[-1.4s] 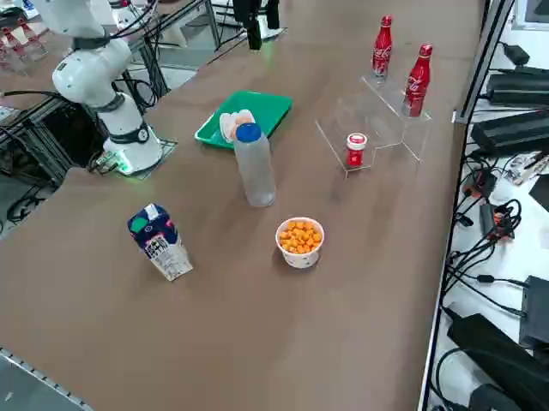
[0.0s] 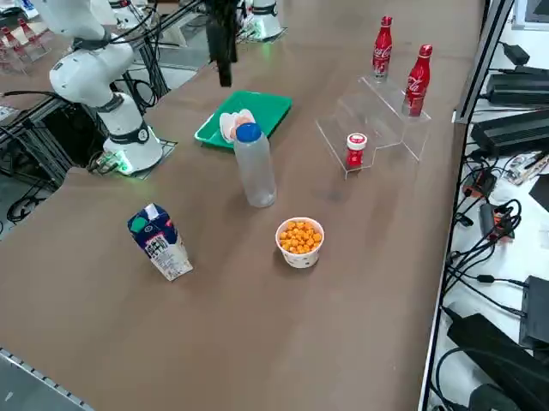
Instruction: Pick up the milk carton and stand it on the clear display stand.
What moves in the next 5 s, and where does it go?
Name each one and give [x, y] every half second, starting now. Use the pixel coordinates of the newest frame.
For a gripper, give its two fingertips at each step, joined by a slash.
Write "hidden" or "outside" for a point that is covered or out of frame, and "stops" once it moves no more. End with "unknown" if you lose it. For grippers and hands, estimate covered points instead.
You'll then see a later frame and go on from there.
blue and white milk carton: [160, 243] [160, 243] [160, 243] [160, 243] [160, 243] [161, 242] [164, 235] [167, 228] [199, 200] [260, 148] [321, 97]
gripper: [227, 84]/[234, 61] [191, 140]/[188, 113] [160, 189]/[151, 163] [151, 216]/[139, 194] [153, 228]/[140, 206] [159, 239]/[146, 217] [160, 241]/[149, 224] [156, 233]/[150, 224] [197, 185]/[191, 177] [269, 110]/[262, 104] [330, 74]/[324, 69]

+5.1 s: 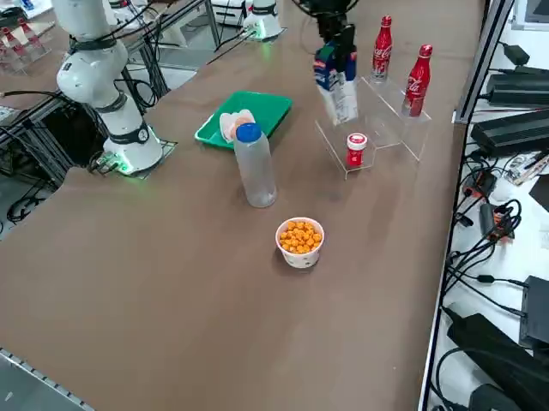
blue and white milk carton: [336, 84] [344, 86] [353, 88] [359, 89] [362, 89] [365, 89] stops
gripper: [339, 70]/[333, 65] [352, 68]/[347, 63] [357, 75]/[352, 69] [366, 78]/[361, 72] [371, 78]/[366, 72] [376, 79]/[367, 69] [385, 66]/[374, 53] [385, 52]/[374, 40] [355, 22]/[350, 8] [310, 29]/[314, 12] [272, 38]/[282, 19]

